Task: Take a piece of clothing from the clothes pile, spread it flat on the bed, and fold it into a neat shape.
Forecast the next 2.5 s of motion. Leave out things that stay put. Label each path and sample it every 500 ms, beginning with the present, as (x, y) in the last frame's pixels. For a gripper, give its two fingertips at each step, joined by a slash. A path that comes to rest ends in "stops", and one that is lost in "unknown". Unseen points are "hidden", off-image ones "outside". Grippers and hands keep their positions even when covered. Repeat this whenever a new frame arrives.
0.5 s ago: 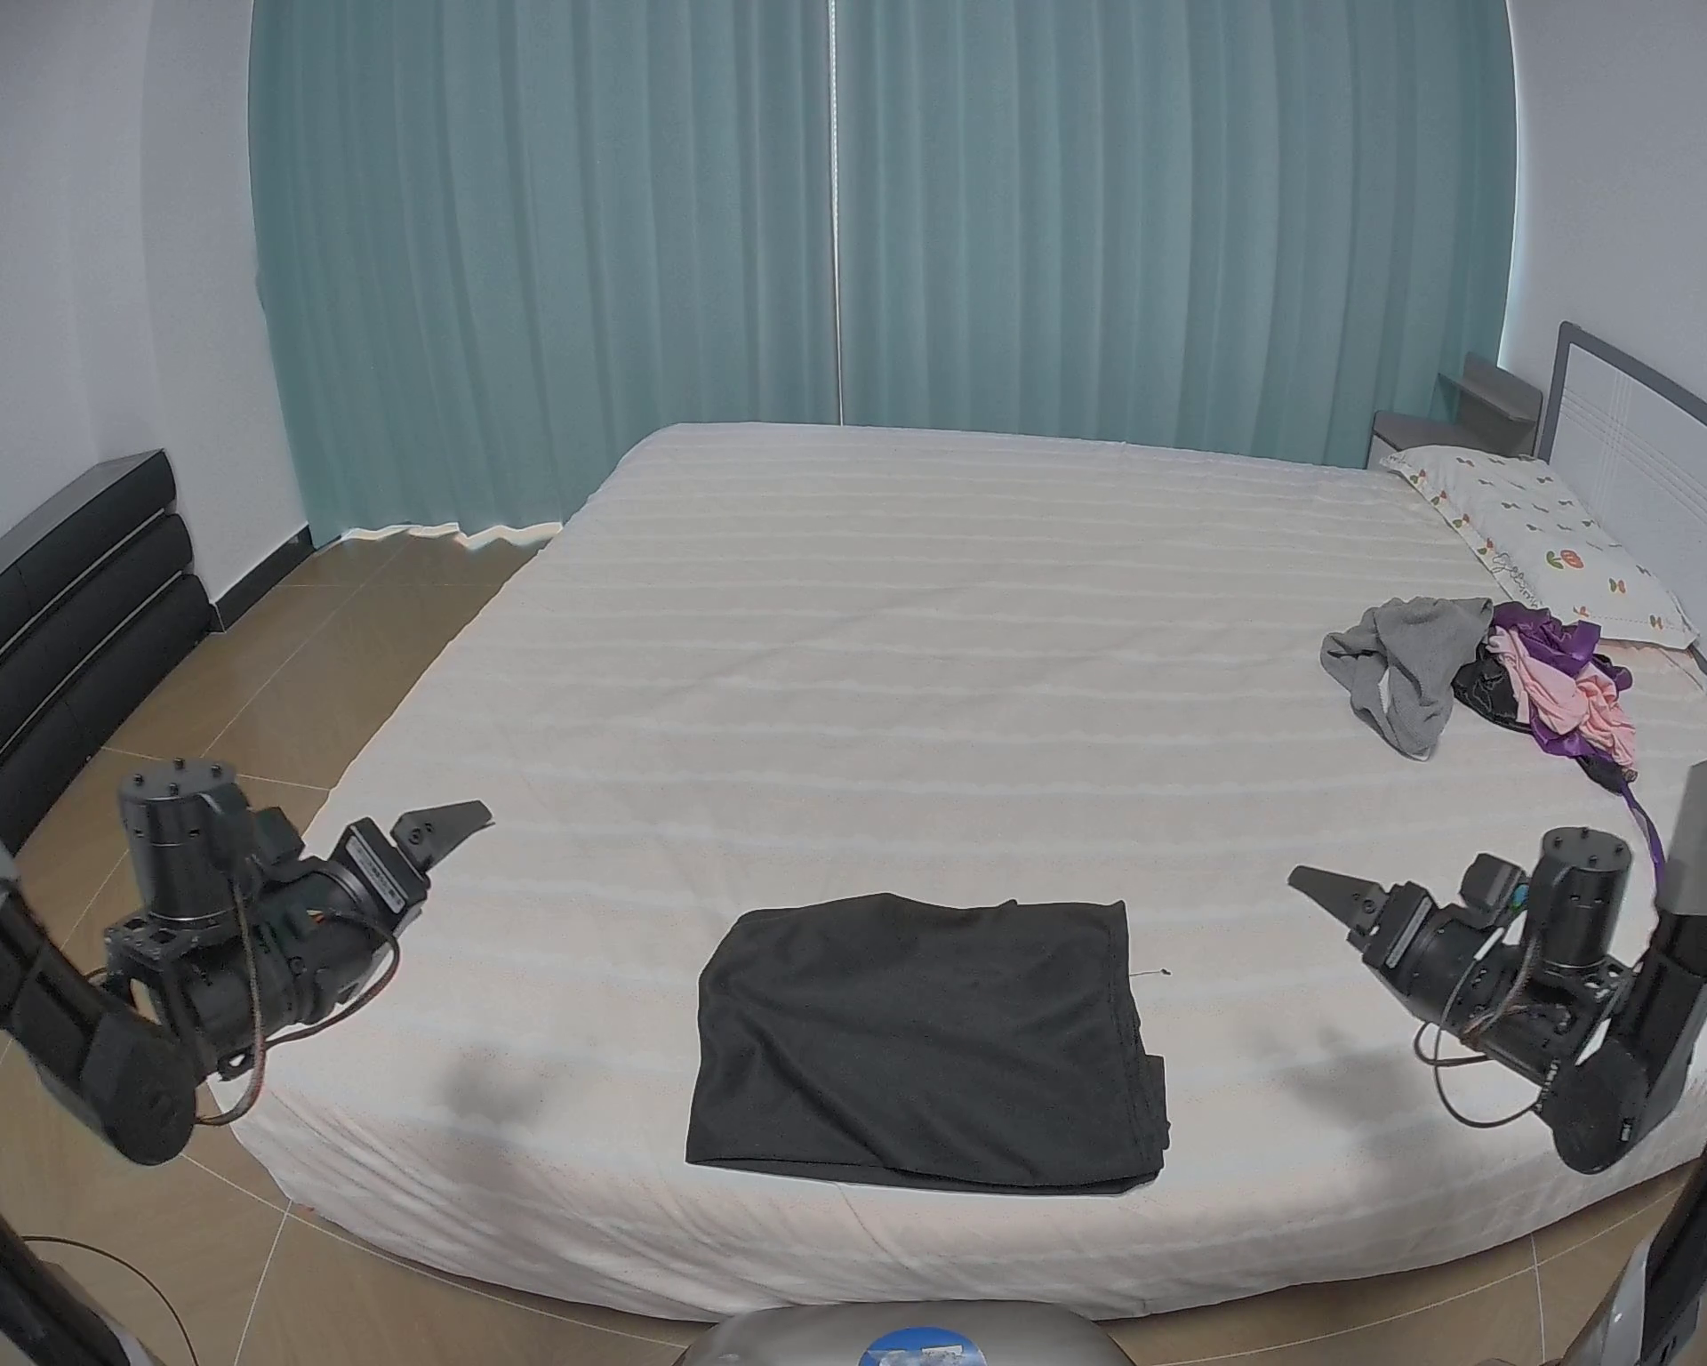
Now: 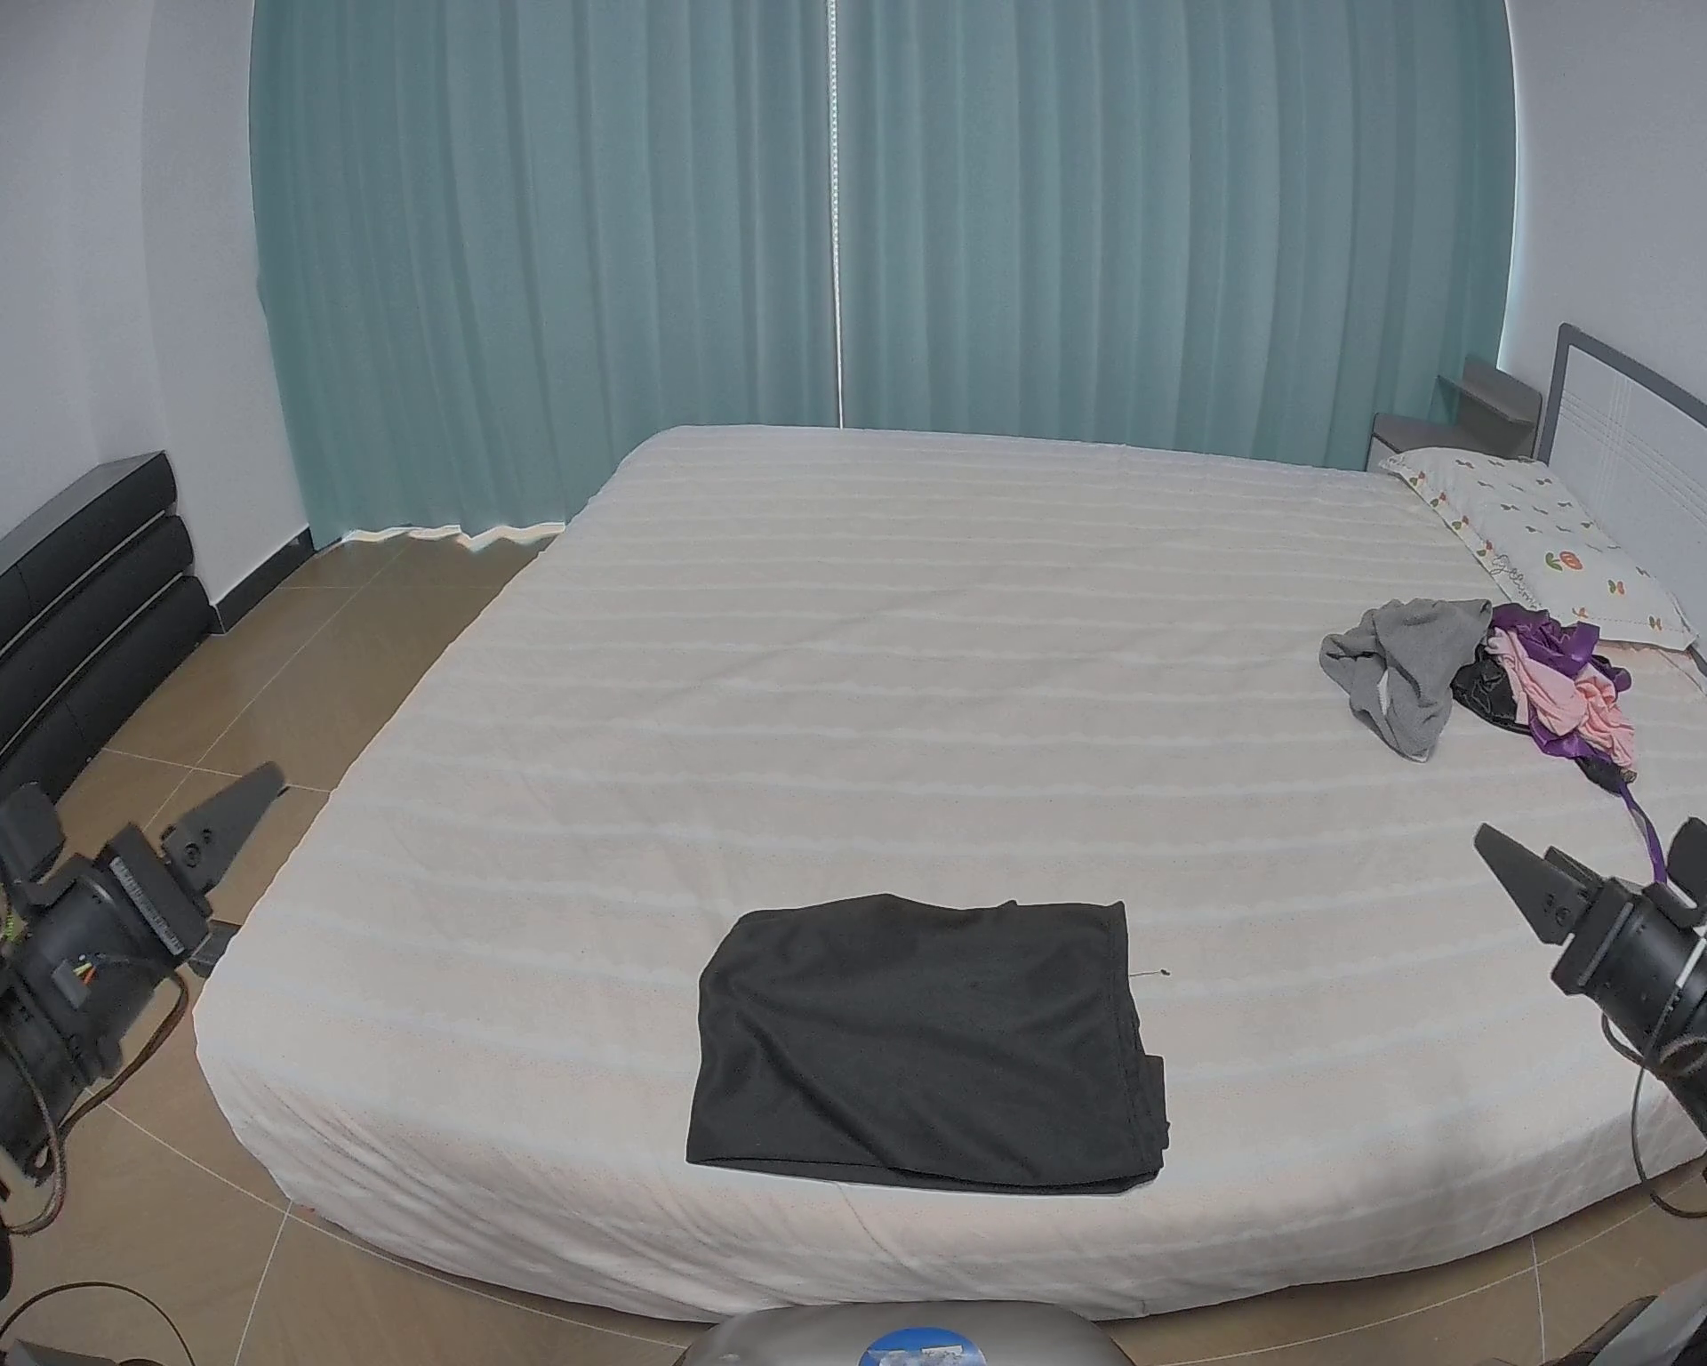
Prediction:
robot's left gripper: (199, 851)/(277, 780) (27, 903)/(95, 871) outside/(16, 1062) outside/(60, 1090) (83, 1122)/(209, 1211) (82, 1131)/(205, 1206)
robot's right gripper: (1481, 839)/(1546, 863) (1588, 1014)/(1654, 989) (1671, 1127)/outside (1699, 1063)/outside (1636, 1115)/outside (1590, 1163)/(1685, 1092)

